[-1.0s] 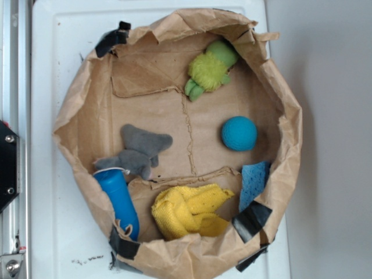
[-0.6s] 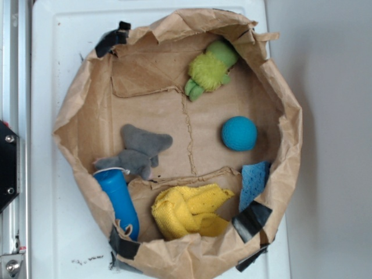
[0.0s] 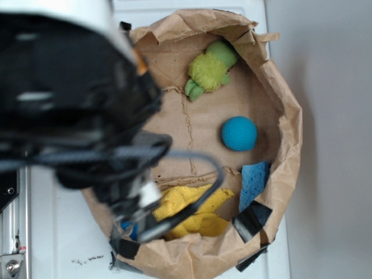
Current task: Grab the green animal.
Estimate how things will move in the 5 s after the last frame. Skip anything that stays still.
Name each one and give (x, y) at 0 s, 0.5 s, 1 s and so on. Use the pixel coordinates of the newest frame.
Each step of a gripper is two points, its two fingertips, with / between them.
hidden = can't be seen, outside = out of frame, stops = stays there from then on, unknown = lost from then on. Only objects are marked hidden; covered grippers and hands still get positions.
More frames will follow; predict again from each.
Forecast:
blue ball: (239, 133) (239, 133) (239, 133) (239, 133) (239, 133) (239, 133) (239, 133) (242, 132) (246, 131) (244, 132) (241, 133)
black robot gripper: (99, 148)/(135, 201) (180, 95)/(216, 144) (196, 88)/(229, 136) (206, 78)/(237, 124) (195, 58)/(227, 102) (186, 65)/(214, 108) (192, 70)/(220, 113) (189, 76)/(218, 120) (177, 87)/(209, 131) (188, 98)/(220, 142) (199, 108)/(230, 152)

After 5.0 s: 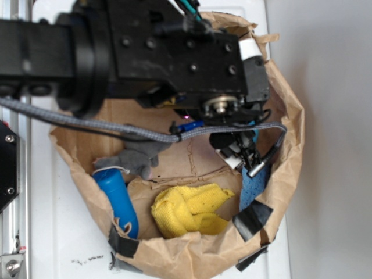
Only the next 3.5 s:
green plush animal: hidden (210, 69) (210, 69) (211, 72) (214, 82) (208, 85) (181, 101) (156, 141)
blue ball: (241, 133) (239, 133) (239, 133) (239, 133) (239, 130) (236, 130) (227, 148) (234, 131)
black robot gripper: (199, 108)/(230, 152) (196, 83)/(226, 126) (199, 67)/(228, 107) (205, 65)/(231, 99) (211, 69)/(228, 96) (206, 71)/(222, 97) (181, 86)/(197, 112) (158, 123)/(174, 155)

